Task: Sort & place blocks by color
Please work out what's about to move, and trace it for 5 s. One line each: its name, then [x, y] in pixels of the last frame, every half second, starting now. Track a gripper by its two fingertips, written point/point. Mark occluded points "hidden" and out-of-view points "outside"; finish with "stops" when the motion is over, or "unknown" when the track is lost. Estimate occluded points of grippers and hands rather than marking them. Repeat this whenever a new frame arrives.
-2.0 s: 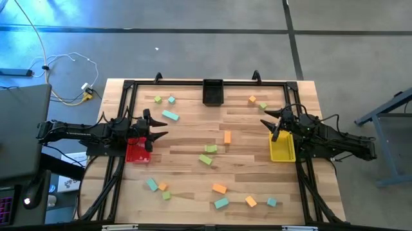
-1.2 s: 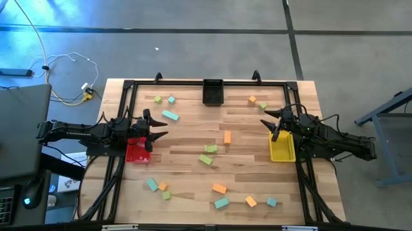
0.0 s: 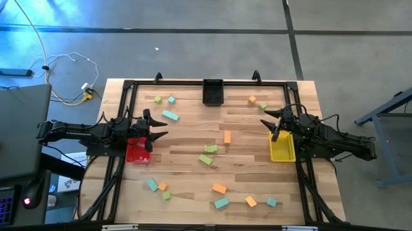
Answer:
robot's left gripper: [168, 125]/[168, 132] [168, 125]/[168, 132] [168, 125]/[168, 132] [168, 126]/[168, 132] [167, 122]/[168, 129] [167, 119]/[168, 126] [166, 116]/[168, 123] stops
robot's right gripper: [260, 120]/[264, 112] [260, 120]/[264, 112] [260, 120]/[264, 112] [260, 119]/[264, 112] [263, 112]/[266, 107] [274, 95]/[280, 90] [274, 90]/[282, 87] [266, 92]/[274, 90] [262, 100]/[270, 96] [262, 104]/[269, 100] [260, 105]/[267, 100]

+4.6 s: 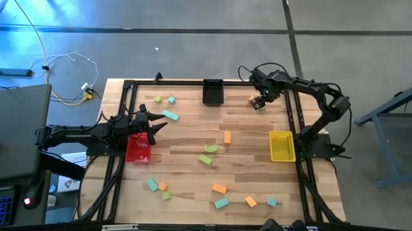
robot's right gripper: [262, 105]/[269, 100] [259, 104]/[266, 100] [259, 107]/[266, 103] [260, 109]/[266, 105] [263, 108]/[266, 105] [261, 108]/[265, 105] [257, 111]/[261, 109] [255, 122]/[259, 119] [262, 125]/[266, 122] [275, 127]/[280, 125] [282, 141]/[287, 140]

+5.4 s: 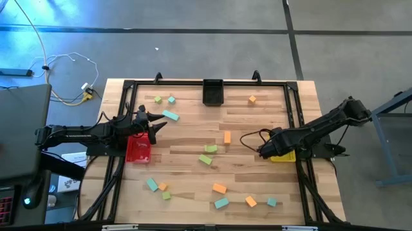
robot's left gripper: [165, 117]/[167, 122] [165, 117]/[167, 122] [165, 113]/[167, 120] [160, 100]/[163, 107] [168, 100]/[170, 107] [176, 107]/[175, 113] [175, 111]/[174, 117] [176, 111]/[174, 117] [173, 113]/[171, 119] stops
robot's right gripper: [278, 150]/[283, 149] [275, 151]/[283, 149] [273, 139]/[281, 137] [268, 131]/[276, 129] [264, 128]/[273, 125] [261, 127]/[269, 124] stops

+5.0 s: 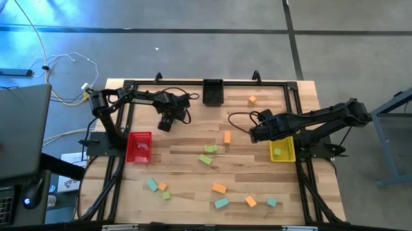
long teal block: hidden [171, 116] [174, 116] [168, 118] hidden [136, 146] [135, 146] [138, 147] stops
robot's left gripper: [172, 115]/[170, 120] [173, 117]/[172, 120] [177, 115]/[177, 119] [172, 115]/[172, 118] [156, 126]/[157, 129] [143, 134]/[145, 137] [138, 142]/[140, 145] [138, 141]/[142, 145] [137, 141]/[143, 146] [145, 135]/[149, 141] [153, 120]/[157, 127]
robot's right gripper: [260, 127]/[267, 124] [257, 128]/[264, 125] [246, 129]/[252, 125] [237, 124]/[243, 119] [239, 113]/[246, 108] [245, 103]/[252, 99] [249, 97]/[256, 94] [251, 100]/[258, 96] [252, 101]/[259, 97] [246, 94]/[252, 90] [249, 85]/[255, 81]

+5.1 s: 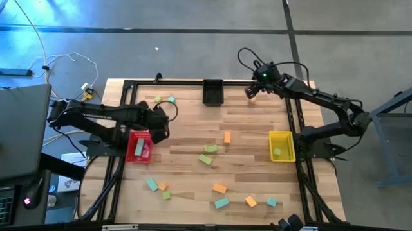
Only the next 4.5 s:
small orange block: [252, 99] [252, 99] [252, 99] hidden hidden hidden hidden hidden hidden [216, 92]
robot's left gripper: [155, 118]/[159, 124] [165, 105]/[169, 111] [167, 102]/[172, 108] [170, 107]/[173, 113] stops
robot's right gripper: [249, 83]/[255, 79] [246, 84]/[253, 80] [248, 95]/[255, 91] [248, 100]/[255, 95] [248, 104]/[254, 99] [248, 105]/[251, 103] [236, 105]/[239, 103] [219, 98]/[222, 96] [214, 90]/[217, 88] [213, 95]/[215, 92]

